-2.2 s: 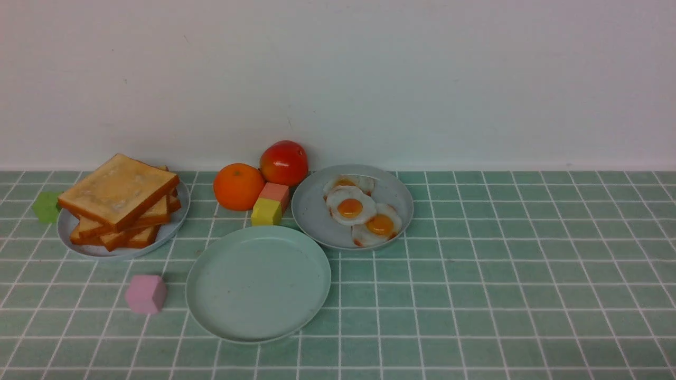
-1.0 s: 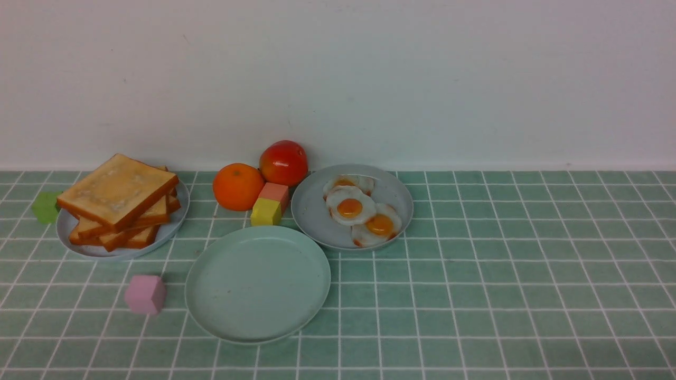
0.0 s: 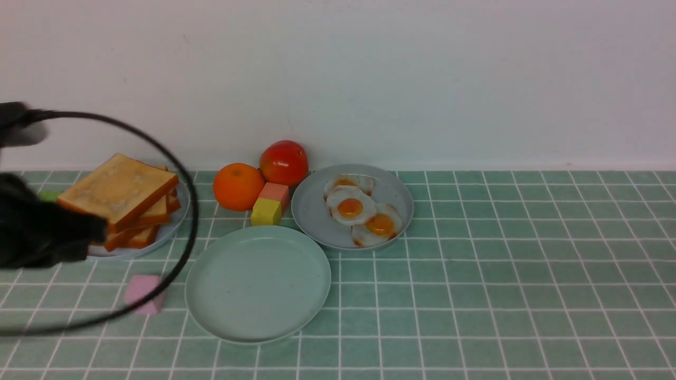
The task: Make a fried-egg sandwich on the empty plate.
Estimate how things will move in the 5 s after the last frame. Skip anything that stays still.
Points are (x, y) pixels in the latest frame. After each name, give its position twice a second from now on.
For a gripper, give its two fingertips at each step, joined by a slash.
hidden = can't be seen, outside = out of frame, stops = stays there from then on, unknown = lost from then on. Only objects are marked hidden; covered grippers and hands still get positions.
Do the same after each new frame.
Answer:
toast slice: (118, 191) (117, 193) (117, 194) (102, 201) (196, 249) (251, 279) (259, 285) stops
robot's left gripper: (76, 252)/(76, 252) (118, 195)/(125, 197) (128, 186)/(158, 200) (136, 195)/(141, 197) (238, 235)/(243, 238) (285, 274)/(292, 280) (281, 202)/(306, 213) (141, 240)/(141, 240) (117, 265)/(118, 265) stops
robot's right gripper: outside (663, 292)/(664, 291) (660, 272)/(661, 270) (657, 276)/(659, 275) (658, 289)/(660, 287) (659, 304)/(663, 300) (571, 254)/(597, 244) (422, 207)/(440, 206) (364, 196)/(379, 194) (358, 196)/(372, 194) (352, 195)/(367, 193)

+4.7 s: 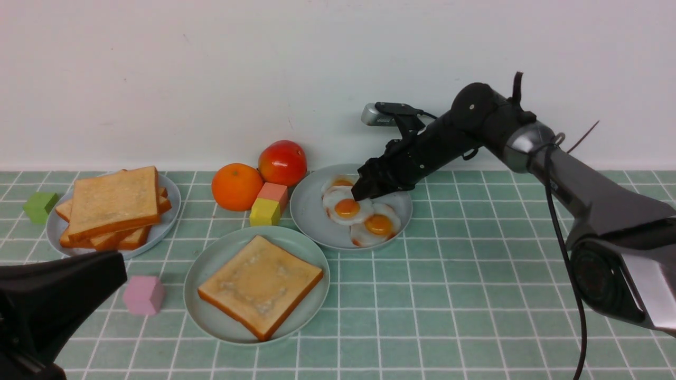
robot's left gripper: (118, 266)/(118, 266) (119, 267)/(119, 267) (119, 267)/(119, 267) (118, 266)/(120, 267) (118, 266)/(120, 267) (103, 278)/(106, 279) (87, 307)/(90, 308) (79, 307)/(83, 308) stops
robot's right gripper: (356, 195)/(370, 193) (352, 197)/(367, 195) (351, 199)/(367, 198) (354, 200)/(366, 199) (363, 198)/(363, 198) (374, 177)/(375, 177) (349, 182)/(352, 178) (322, 225)/(344, 194) (330, 229)/(350, 195) (338, 229)/(354, 200) (343, 218)/(345, 213)

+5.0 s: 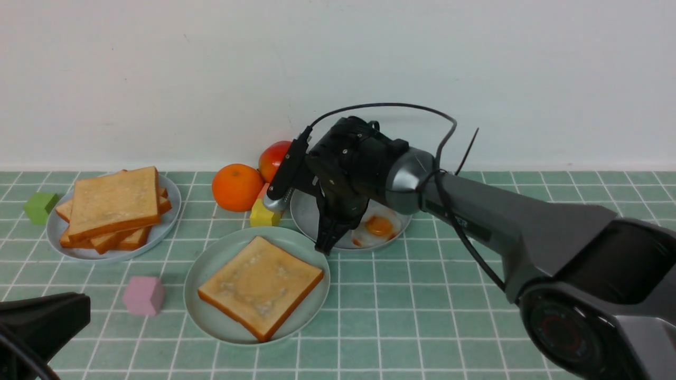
toast slice: (114, 203) (114, 203) (114, 203) (114, 203) (114, 203) (114, 203) (114, 203) (114, 203) (114, 203) (154, 217) (203, 235)
robot's left gripper: (76, 306)/(82, 308) (57, 308)/(64, 310) (45, 305)/(53, 306) (45, 304)/(53, 306) (46, 302)/(55, 304) (133, 321)/(135, 321) (149, 223)/(149, 223) (89, 216)/(92, 221) (93, 207)/(106, 232) (100, 223)/(104, 232) (141, 172)/(149, 177)
robot's right gripper: (343, 218)/(345, 213) (331, 186)/(334, 181) (254, 256)/(257, 252) (259, 261)/(263, 256) (248, 299)/(274, 266) (321, 154)/(335, 142) (583, 189)/(583, 189) (675, 216)/outside (662, 208)/(664, 206) (649, 215)/(651, 212) (660, 242)/(663, 240)

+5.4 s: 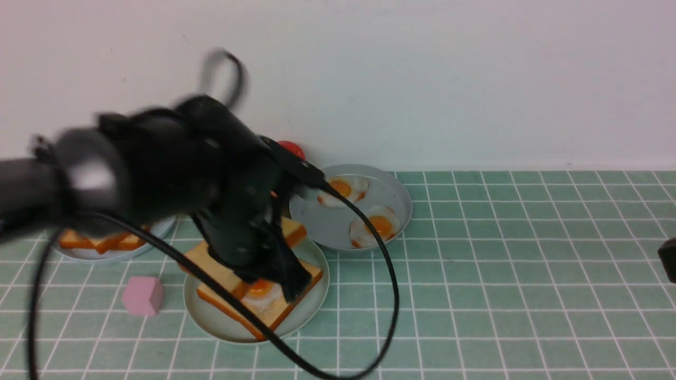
toast slice: (243, 249) (256, 264) (263, 273) stops
robot's left gripper: (250, 264)/(257, 269) (269, 289)/(276, 295) (268, 286)/(291, 304) (248, 202)/(248, 202) (99, 339)/(99, 339) (95, 369)/(95, 369) (97, 372)/(97, 373) (98, 373)/(99, 374) (100, 373)/(102, 374) (100, 373)/(102, 375) (85, 362)/(85, 362)
robot's right gripper: (669, 260)/(673, 256) (665, 277)/(669, 272) (657, 303)/(662, 298) outside outside outside outside outside outside stops

